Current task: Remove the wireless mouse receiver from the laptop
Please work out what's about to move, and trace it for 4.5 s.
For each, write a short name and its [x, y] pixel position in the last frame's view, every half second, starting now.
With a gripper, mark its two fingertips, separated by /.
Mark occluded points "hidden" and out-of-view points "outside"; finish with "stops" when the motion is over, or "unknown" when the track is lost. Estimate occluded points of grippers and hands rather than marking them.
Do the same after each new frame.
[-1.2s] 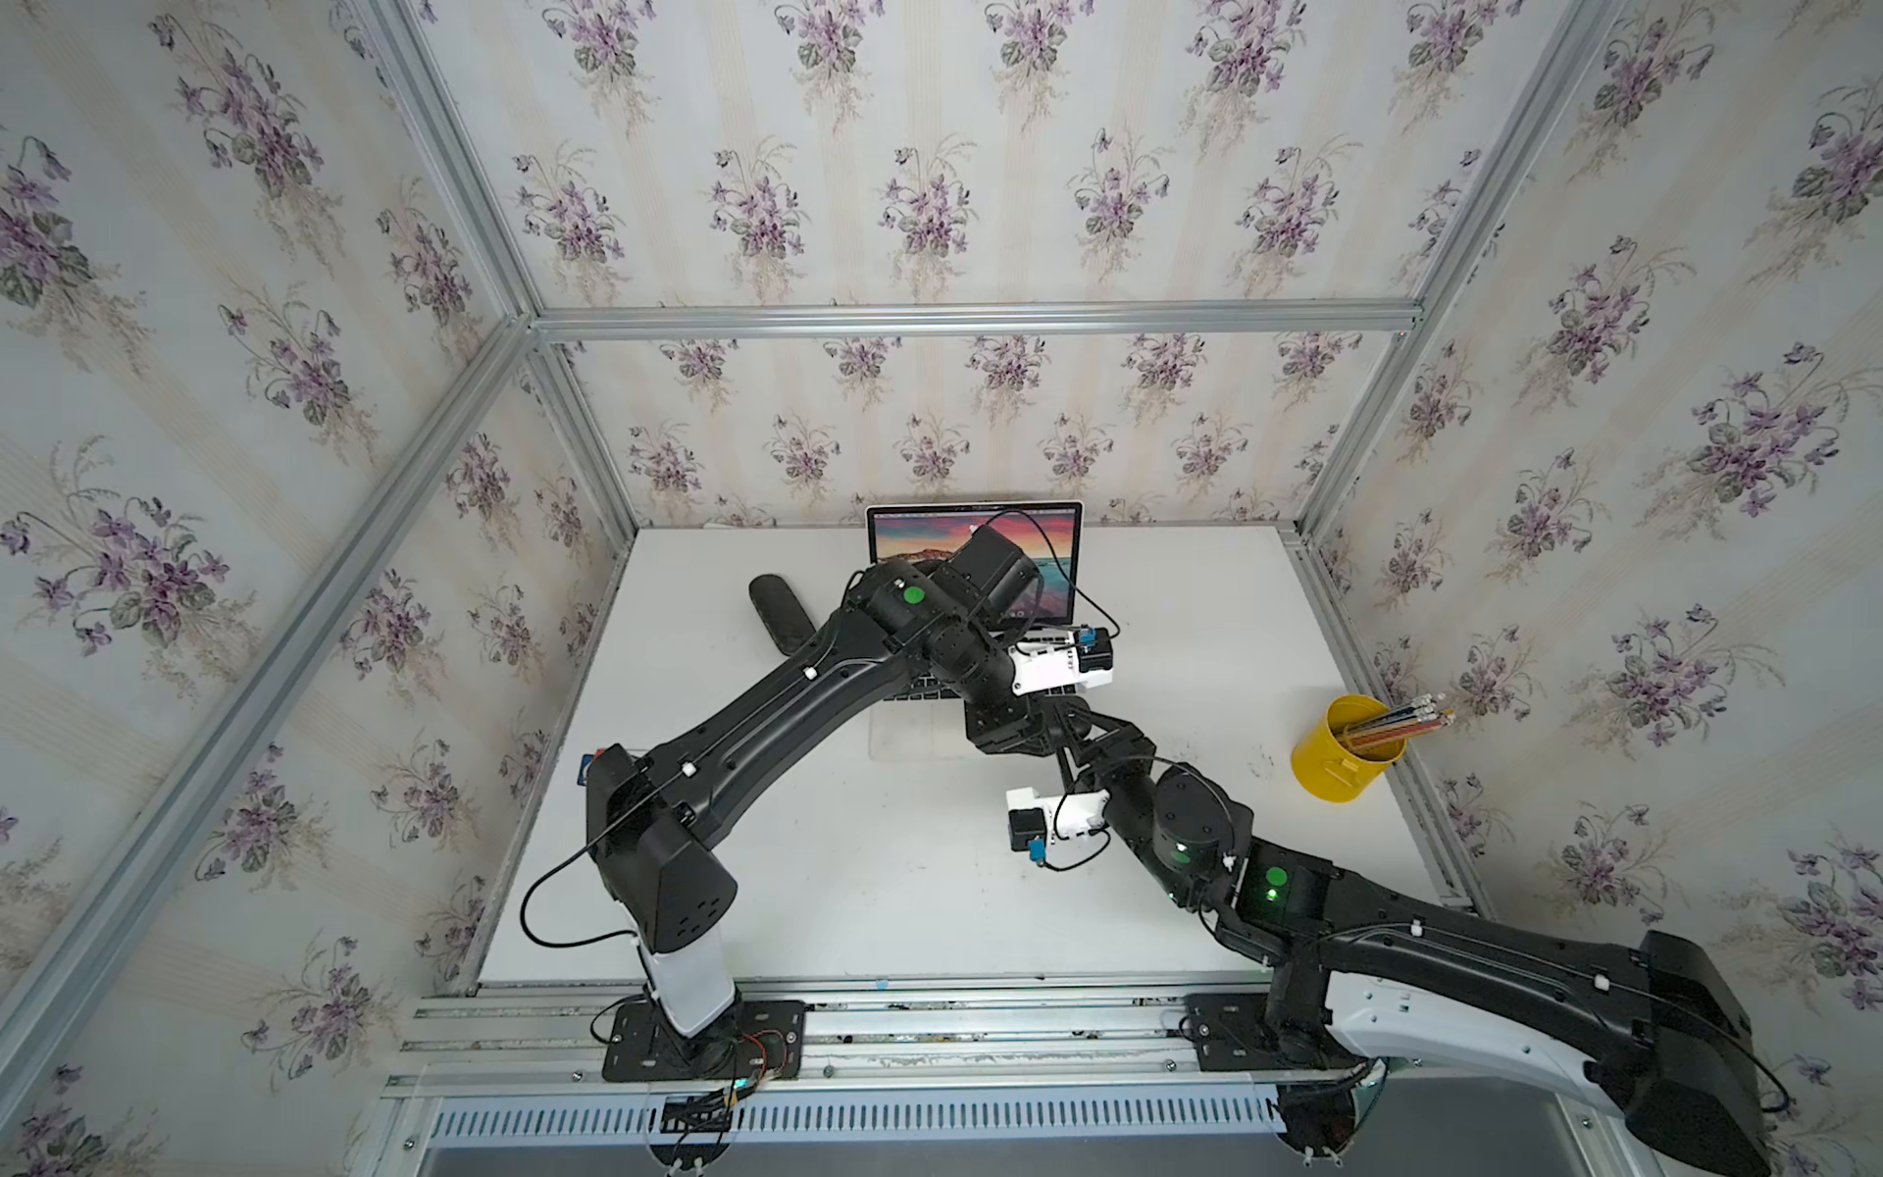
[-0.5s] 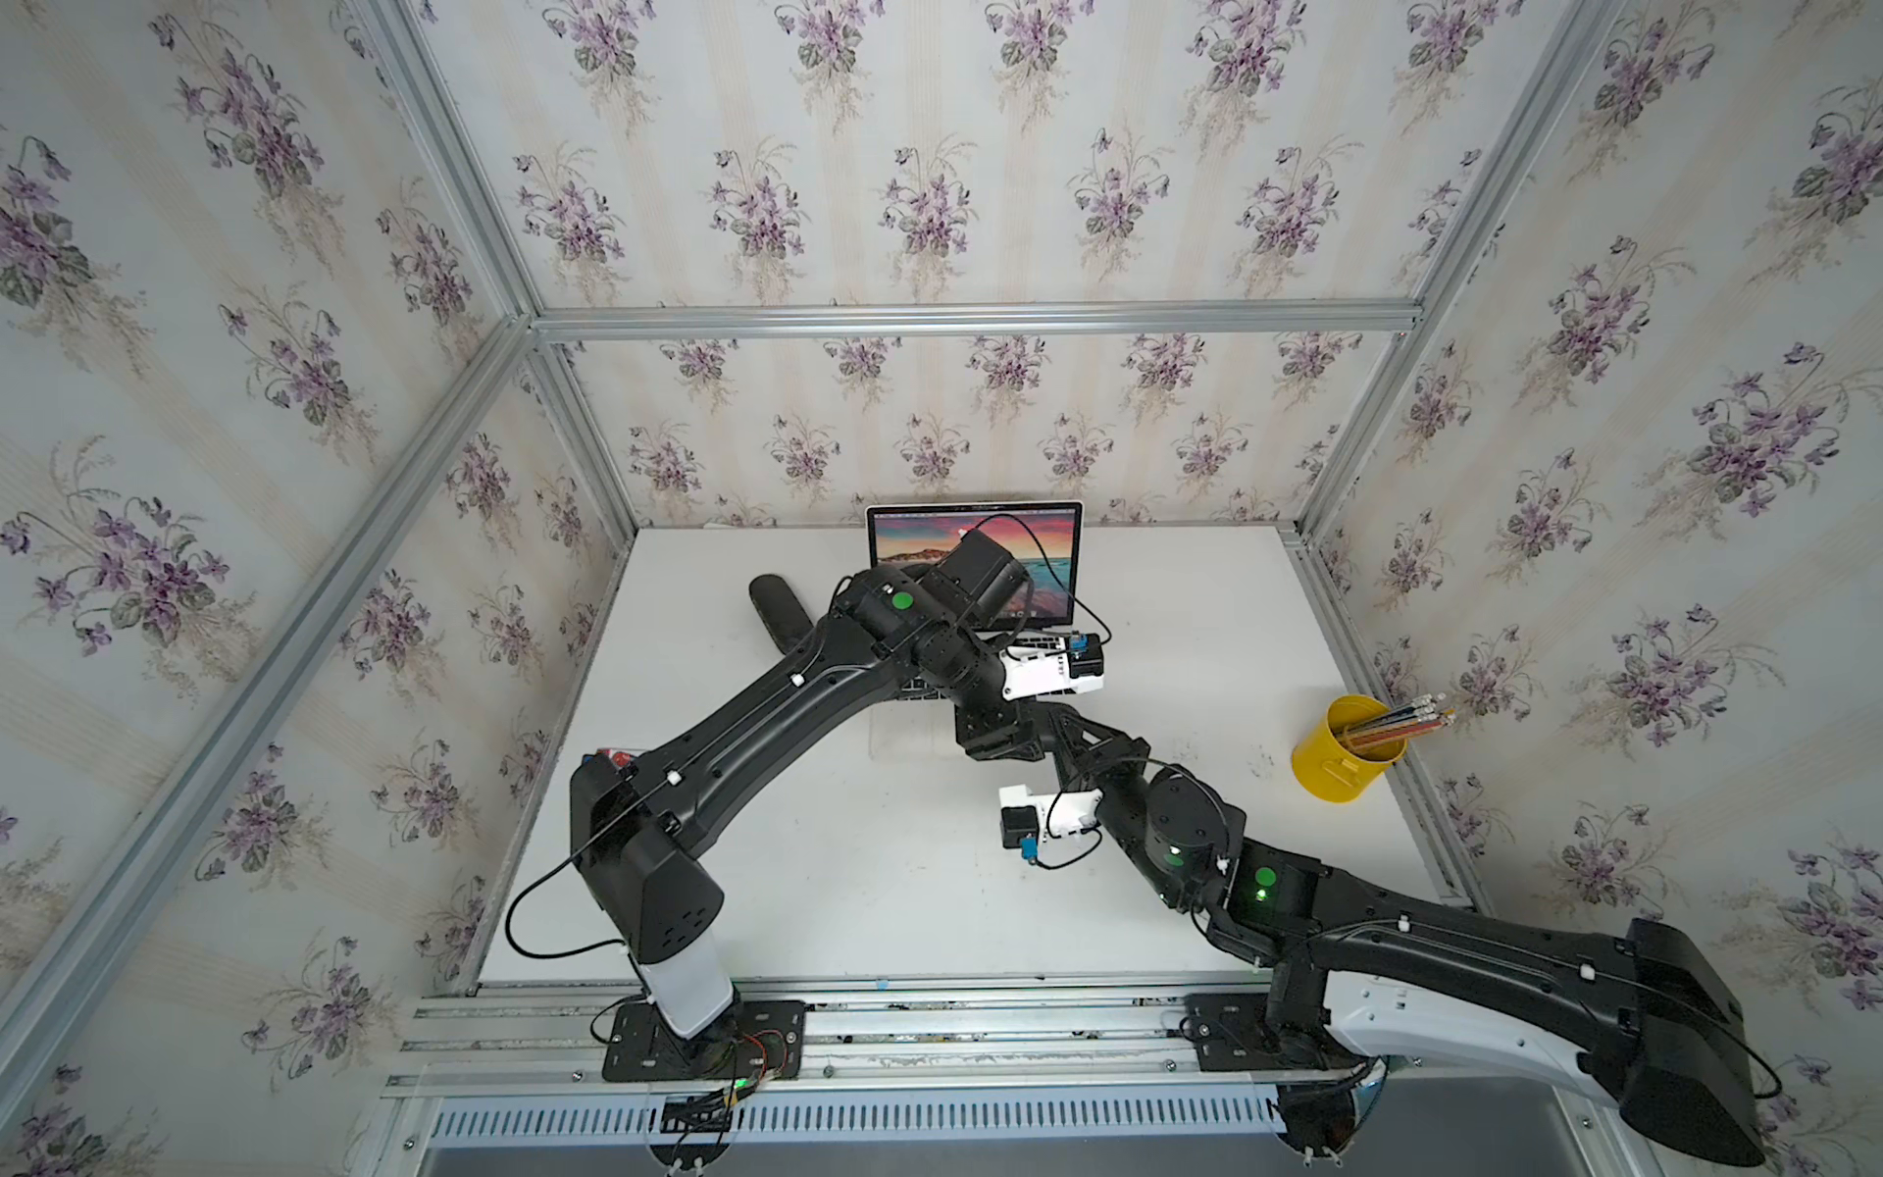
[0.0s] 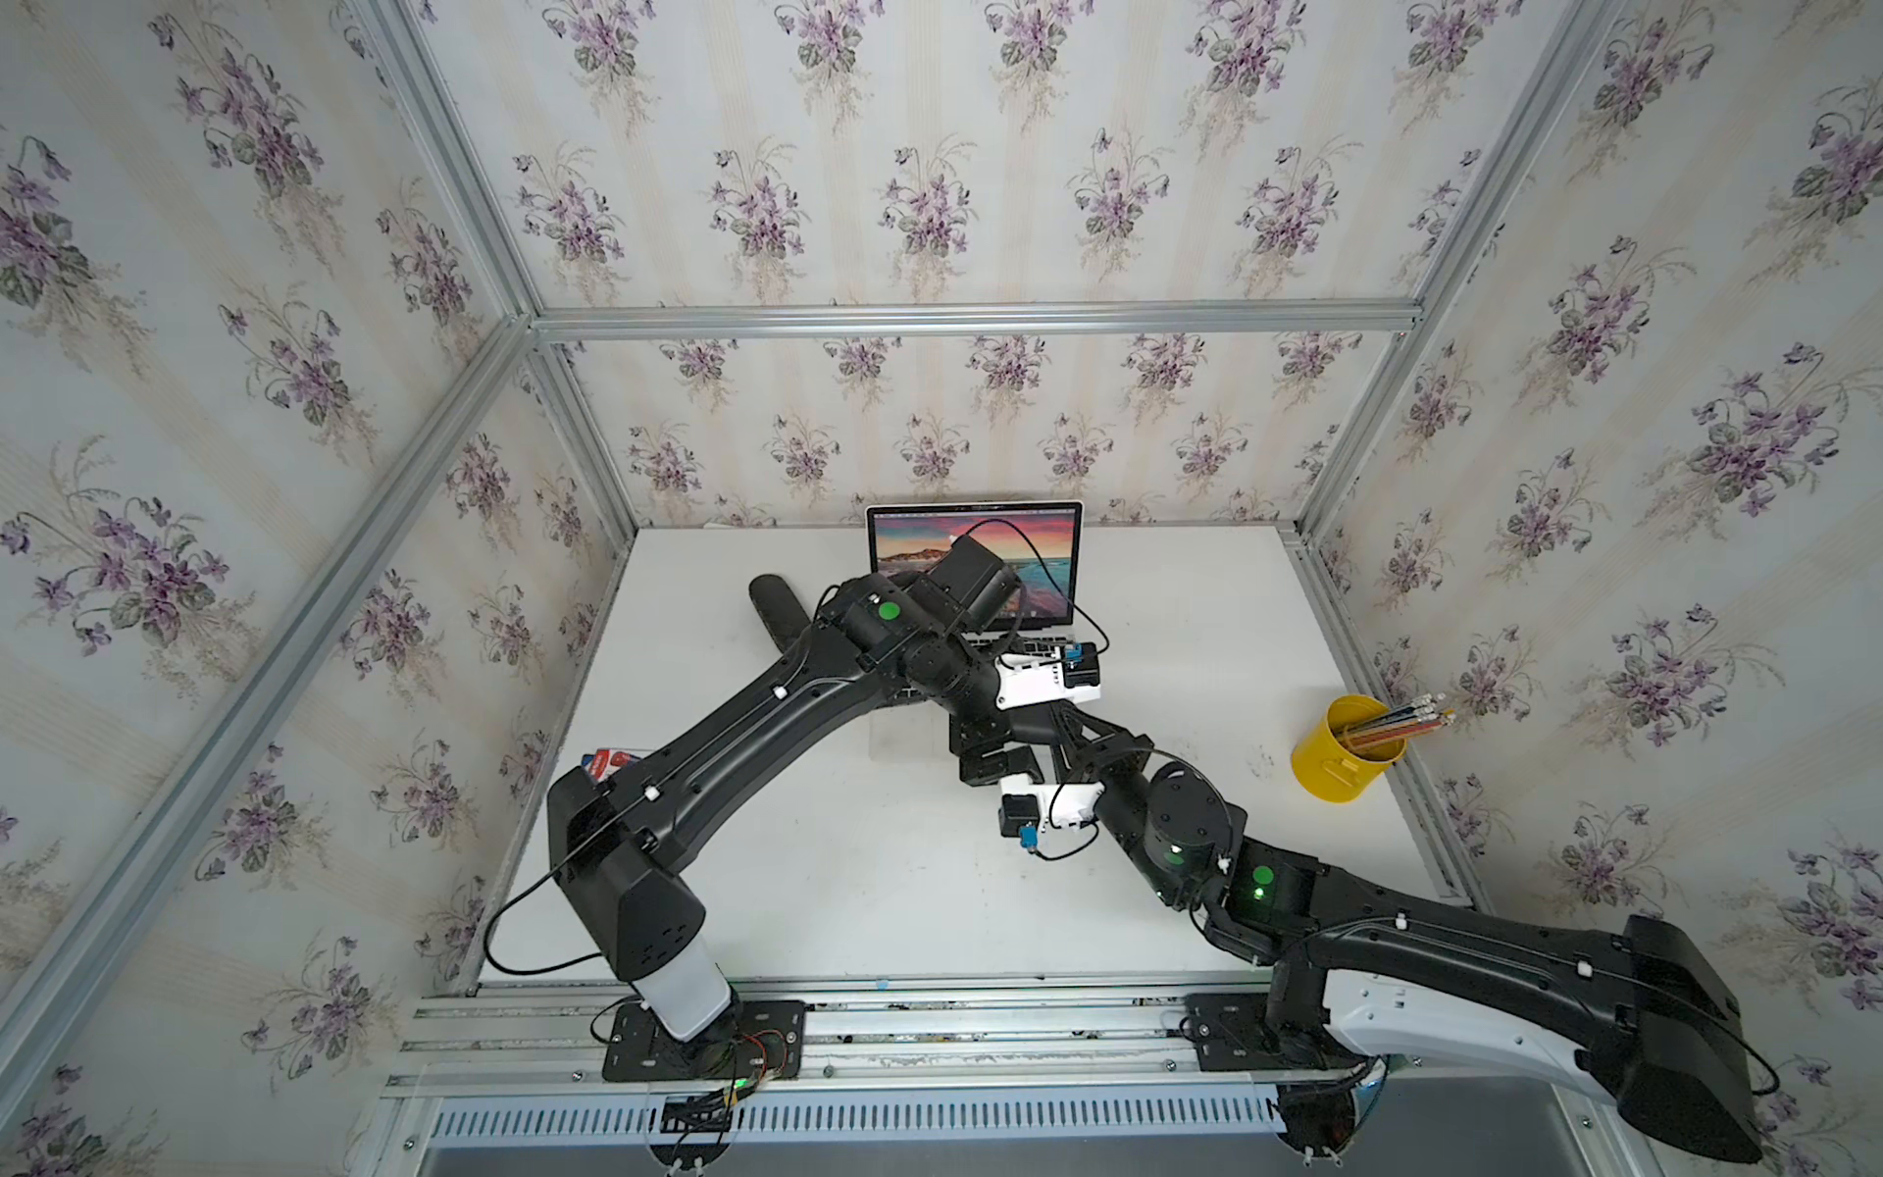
black wireless mouse: [1048, 724] [1036, 715] [1111, 691] [1139, 693] [1135, 704] stops
robot's left gripper: [1033, 698]/[1040, 779] [978, 653]/[999, 741] [806, 531]/[884, 576] [722, 607]/[812, 616] [728, 654]/[814, 662] [740, 664]/[823, 674] [748, 676]/[828, 688] [685, 683]/[760, 680] [709, 686]/[782, 689] [724, 674]/[793, 682]
robot's right gripper: [1052, 718]/[1056, 704] [1053, 749]/[1057, 733] [1117, 705]/[1131, 698] [1130, 714]/[1137, 718] [1129, 726]/[1136, 733] [1128, 721]/[1150, 735] [1158, 715]/[1215, 739] [1195, 688]/[1267, 697] [1203, 667]/[1276, 676] [1205, 666]/[1278, 677]

